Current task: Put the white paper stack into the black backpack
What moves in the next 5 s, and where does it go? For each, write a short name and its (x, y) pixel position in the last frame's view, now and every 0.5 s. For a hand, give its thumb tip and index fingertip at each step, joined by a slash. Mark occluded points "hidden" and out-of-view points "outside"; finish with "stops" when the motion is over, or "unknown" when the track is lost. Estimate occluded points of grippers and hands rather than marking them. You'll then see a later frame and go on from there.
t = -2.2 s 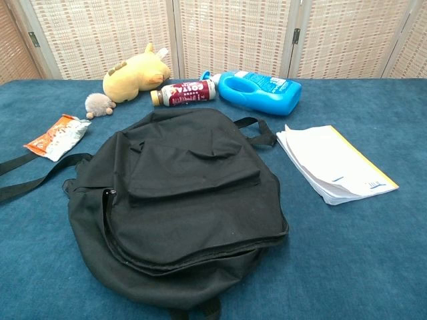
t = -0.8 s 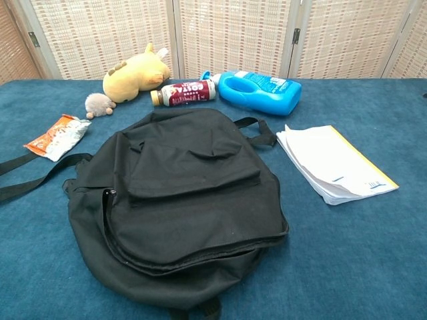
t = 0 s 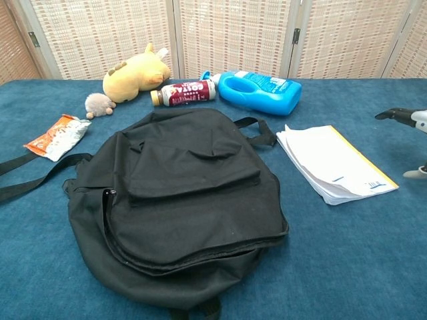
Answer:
white paper stack: (334, 164) (322, 162) (319, 171) (319, 171) (319, 171) (318, 171) (310, 167) (301, 158) (297, 149) (301, 150) (304, 154)
right robot hand: (404, 175)/(376, 117) (374, 185)/(342, 128) (370, 195)/(325, 131) (366, 187)/(335, 154) (362, 207)/(332, 179) (357, 205)/(327, 178) (347, 194)/(319, 170) (331, 179)/(303, 158) (322, 166)/(292, 143) (326, 162)/(300, 141) (329, 164)/(317, 152)

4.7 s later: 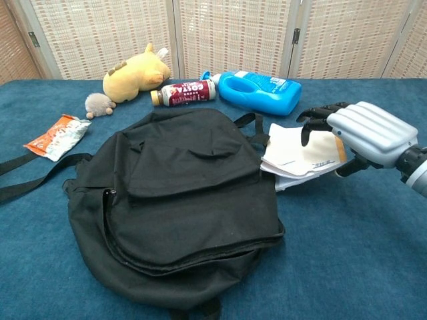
white paper stack: (303, 153) (305, 155) (330, 133) (364, 94) (374, 55) (379, 56) (378, 61) (381, 60) (363, 74) (329, 125) (270, 186)
black backpack: (175, 206) (175, 206) (175, 206) (175, 206) (175, 206) (175, 206) (175, 206) (173, 205) (173, 198) (172, 189) (171, 184)
left robot hand: outside outside outside (0, 143)/(5, 83) (60, 193)/(110, 124) (125, 232)/(180, 169) (151, 257)/(191, 209) (166, 221)/(174, 208) (144, 164)/(150, 156) (129, 121)/(138, 113) (126, 105)/(134, 97)
right robot hand: (326, 163)/(304, 145) (331, 164)/(325, 156) (356, 142)/(366, 136) (392, 104)/(414, 97) (408, 61)/(426, 51) (418, 64)/(426, 53) (415, 69)/(426, 59) (421, 68)/(426, 57) (423, 84)/(426, 73) (416, 128)/(426, 116) (353, 184)/(366, 170)

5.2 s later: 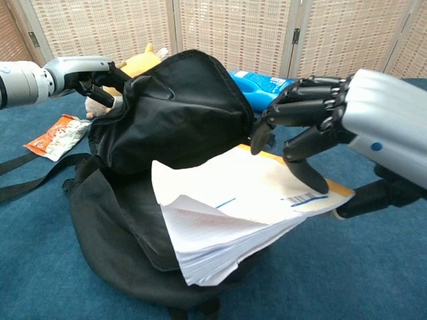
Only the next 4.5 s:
white paper stack: (242, 208) (200, 202) (182, 194) (176, 184) (181, 182) (188, 186) (191, 190) (191, 190) hidden hidden
black backpack: (171, 183) (171, 182) (171, 182) (170, 181) (170, 181) (170, 183) (171, 186) (172, 197) (173, 204) (174, 205)
left robot hand: (125, 101)/(133, 94) (123, 101)/(131, 93) (121, 100)/(130, 92) (120, 98)/(129, 90) (120, 99)/(128, 90) (121, 101)/(129, 93) (122, 110)/(131, 100) (124, 142)/(142, 123) (102, 154)/(131, 118) (35, 137)/(51, 95)
right robot hand: (314, 206)/(325, 191) (256, 200)/(260, 190) (224, 195)/(226, 187) (211, 188)/(214, 180) (215, 188)/(193, 160) (234, 186)/(174, 129) (287, 168)/(229, 100) (358, 138)/(305, 51) (380, 131)/(334, 40) (410, 127)/(386, 33)

